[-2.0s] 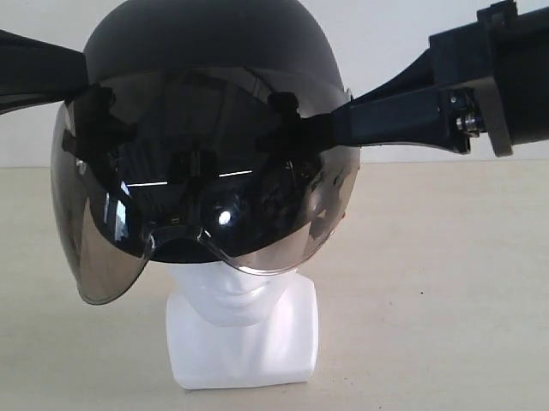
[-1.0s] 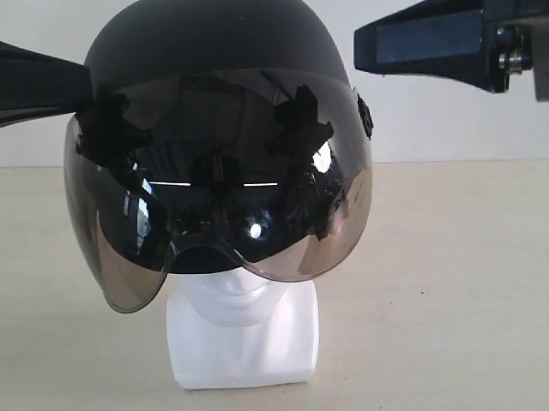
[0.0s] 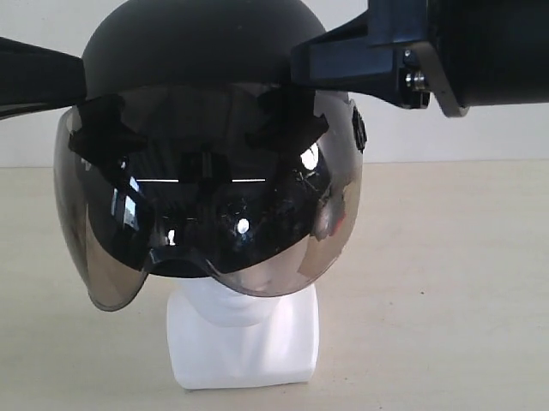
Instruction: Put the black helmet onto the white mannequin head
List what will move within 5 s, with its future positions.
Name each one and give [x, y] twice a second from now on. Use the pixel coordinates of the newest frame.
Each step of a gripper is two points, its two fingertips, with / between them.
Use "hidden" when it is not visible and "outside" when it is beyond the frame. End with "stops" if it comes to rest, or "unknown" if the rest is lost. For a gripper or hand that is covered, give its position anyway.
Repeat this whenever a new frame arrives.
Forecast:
black helmet with tinted visor: [207, 146] [208, 154] [209, 162] [209, 165] [209, 164] [210, 162] [214, 164] [214, 164] [214, 164] [218, 164] [222, 161]
left gripper: [86, 86]/[83, 70] [92, 119]/[90, 104] [99, 152]/[96, 138] [101, 169]/[99, 154] [102, 183]/[100, 169] [100, 220]/[98, 206] [73, 200]/[72, 187] outside [66, 174]/[41, 141] [81, 173]/[56, 137] [87, 153]/[42, 112]
right gripper: [292, 69]/[293, 56] [293, 97]/[294, 84] [294, 125]/[296, 113] [295, 139]/[296, 127] [295, 158]/[297, 146] [306, 203]/[309, 192] [377, 154]/[381, 140] [439, 140]/[451, 113] [382, 94]/[403, 53] [358, 91]/[396, 37] [353, 110]/[379, 57]

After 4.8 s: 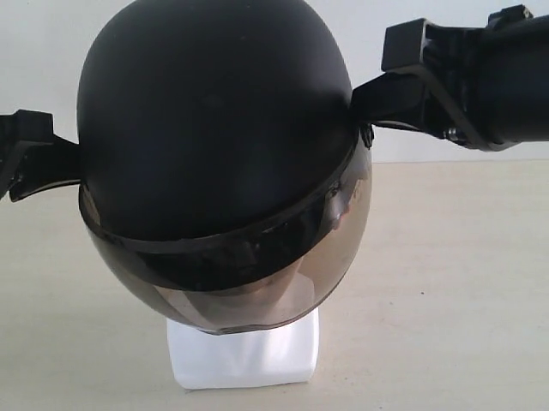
left gripper: [88, 168]/[54, 128] [85, 132]/[24, 89] [85, 120]/[15, 76] [87, 124]/[19, 80] [88, 128]/[24, 85] [88, 133]/[26, 92] [88, 128]/[45, 96] [86, 115]/[74, 100] outside outside outside
right gripper: [352, 104]/[384, 47] [355, 117]/[372, 72] [358, 120]/[369, 78] [359, 117]/[372, 71] [360, 113]/[376, 64] [360, 108]/[377, 60] [357, 96]/[384, 46] [350, 79]/[394, 26] [401, 51]/[452, 56] [424, 89]/[444, 72] [425, 170]/[424, 140]

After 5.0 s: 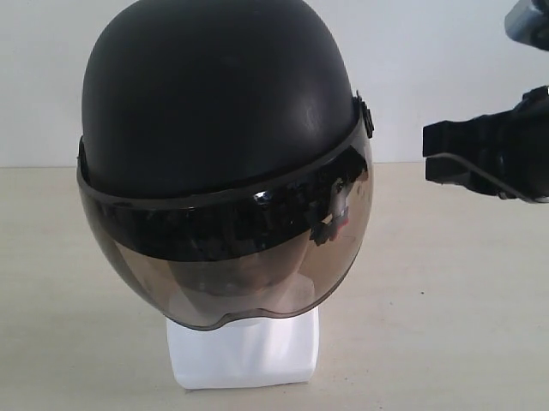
right gripper: [425, 170]/[424, 140] [442, 170]/[486, 110] [387, 216]/[388, 207] [364, 223]/[371, 203] [344, 226]/[355, 199] [338, 218]/[346, 197] [345, 214]/[353, 203] [347, 241]/[359, 211] [326, 241]/[345, 212] [333, 225]/[345, 204] [340, 232]/[348, 212]

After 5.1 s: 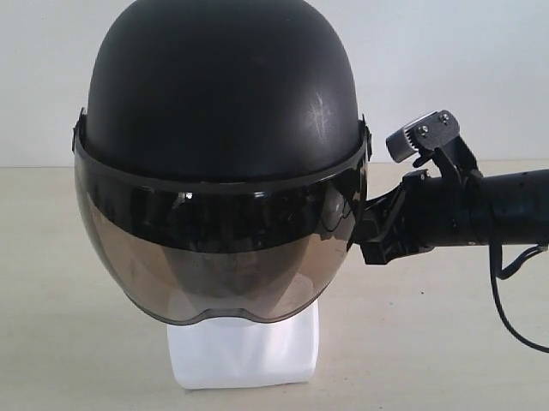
right gripper: [341, 235]/[349, 214] [341, 235]/[349, 214] [341, 238]/[352, 217] [353, 237]/[368, 221] [366, 251]/[395, 224] [413, 269]/[425, 250] [469, 282]/[468, 265] [486, 282]/[483, 268] stops

